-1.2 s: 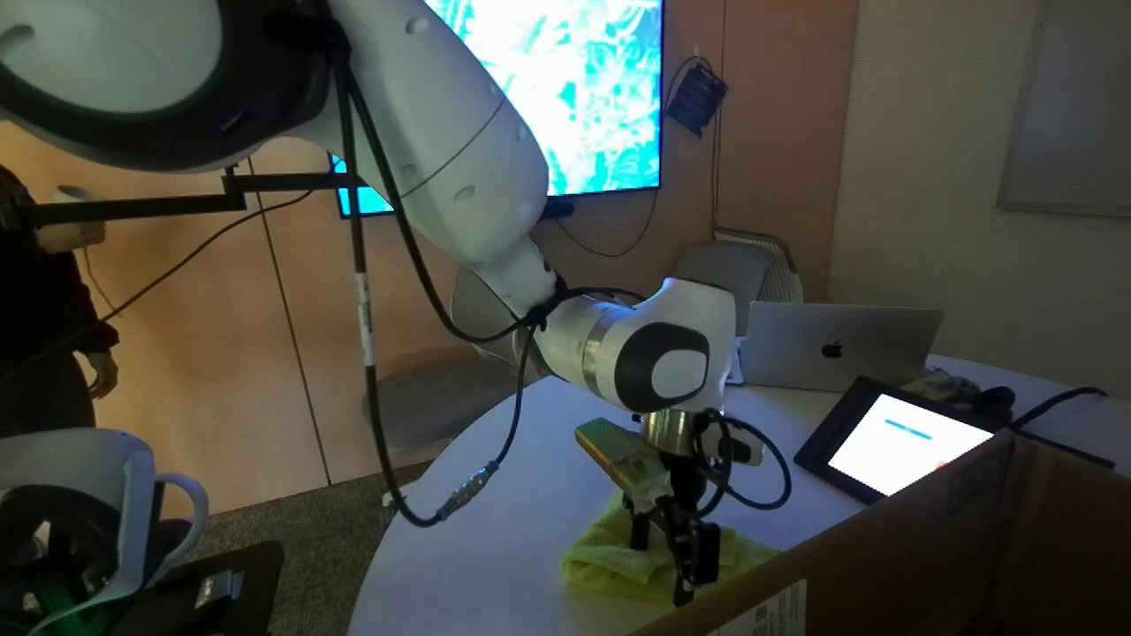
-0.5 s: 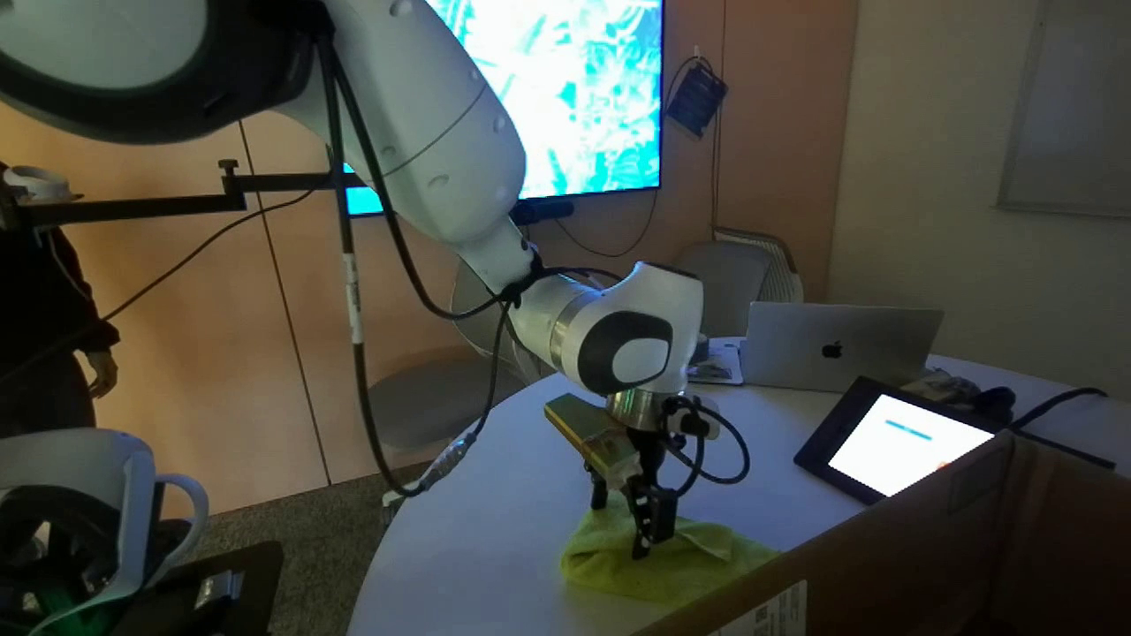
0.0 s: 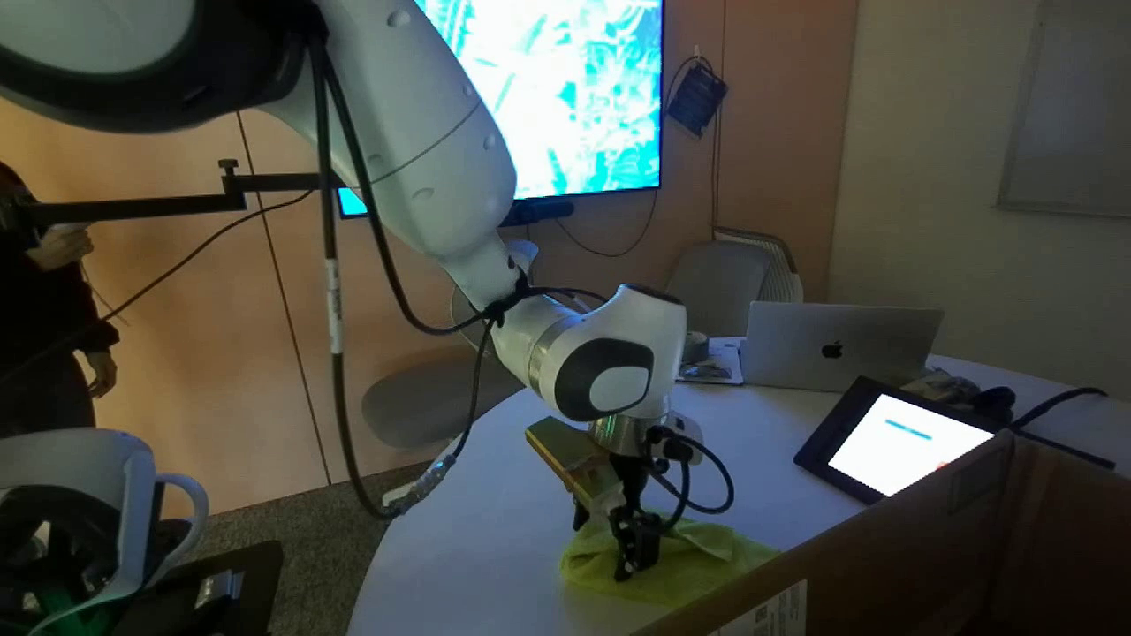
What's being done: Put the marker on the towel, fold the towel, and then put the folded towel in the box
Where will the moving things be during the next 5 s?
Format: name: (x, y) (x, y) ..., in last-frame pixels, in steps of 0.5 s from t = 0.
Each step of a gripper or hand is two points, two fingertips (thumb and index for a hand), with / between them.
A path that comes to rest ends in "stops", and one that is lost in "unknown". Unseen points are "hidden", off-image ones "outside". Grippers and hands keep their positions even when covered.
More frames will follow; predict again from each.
yellow-green towel: (668, 558) (683, 563) (689, 565) (698, 564) (707, 545) (729, 496) (797, 420) (877, 358) (955, 385) (1004, 493) (1053, 597)
human hand on the left: (67, 226)/(90, 244) (82, 242)/(108, 257) (85, 246)/(111, 260) (66, 205)/(91, 222) (50, 154)/(71, 171) (26, 114)/(45, 136) outside outside outside outside outside
human hand on the right: (90, 385)/(97, 394) (89, 385)/(96, 394) (91, 387)/(98, 395) (92, 387)/(99, 396) (87, 390)/(94, 399) (81, 395)/(88, 402) (77, 396)/(84, 403) (73, 396)/(80, 403) stops
gripper: (621, 578)/(581, 530) (657, 590)/(614, 541) (660, 602)/(623, 557) (657, 590)/(644, 574) (668, 557)/(660, 549) (692, 488)/(683, 483) (744, 417)/(735, 415) (805, 333)/(796, 334) (857, 344)/(851, 345) (969, 494)/(960, 486) outside

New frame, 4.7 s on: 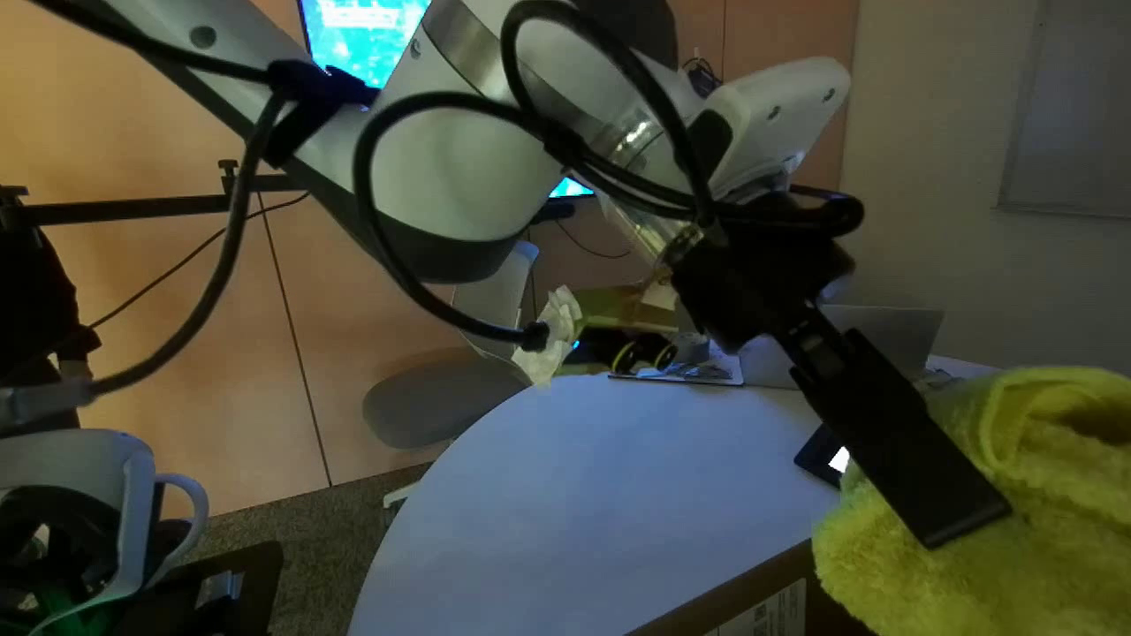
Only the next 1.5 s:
yellow-green towel: (1021, 535) (1066, 622) hidden hidden
gripper: (1022, 572)/(1010, 557) outside outside (840, 596)/(792, 512)

